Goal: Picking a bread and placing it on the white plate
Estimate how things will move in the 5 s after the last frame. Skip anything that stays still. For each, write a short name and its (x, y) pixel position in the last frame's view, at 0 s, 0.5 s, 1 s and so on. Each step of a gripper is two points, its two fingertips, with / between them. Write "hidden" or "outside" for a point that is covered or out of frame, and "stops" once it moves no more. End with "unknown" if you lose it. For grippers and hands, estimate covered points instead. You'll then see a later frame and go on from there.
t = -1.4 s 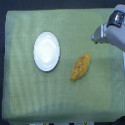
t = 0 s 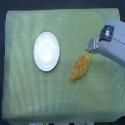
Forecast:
golden bread: (81, 67) (81, 67) (81, 67) (81, 67) (81, 67) (81, 68) (81, 68) (81, 67) (78, 63) (75, 58) (72, 53)
robot gripper: (90, 53)/(104, 54) (86, 55)/(100, 57) (82, 58)/(96, 60) (78, 61)/(92, 63) (77, 63)/(91, 65) (78, 64)/(89, 66) (78, 64)/(88, 65) (79, 63)/(88, 64) (76, 58)/(85, 60) (73, 53)/(82, 55) (70, 48)/(79, 49)

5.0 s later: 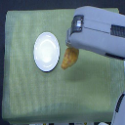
golden bread: (72, 53) (53, 51) (46, 49) (45, 51) (44, 51) (45, 47) (46, 46) stops
robot gripper: (70, 48)/(79, 49) (50, 45)/(59, 47) (43, 43)/(52, 45) (42, 45)/(51, 47) (40, 45)/(51, 47) (40, 45)/(53, 47) (43, 37)/(57, 39) (46, 27)/(62, 28) (53, 20)/(70, 22) (70, 26)/(87, 27) (87, 31)/(104, 33)

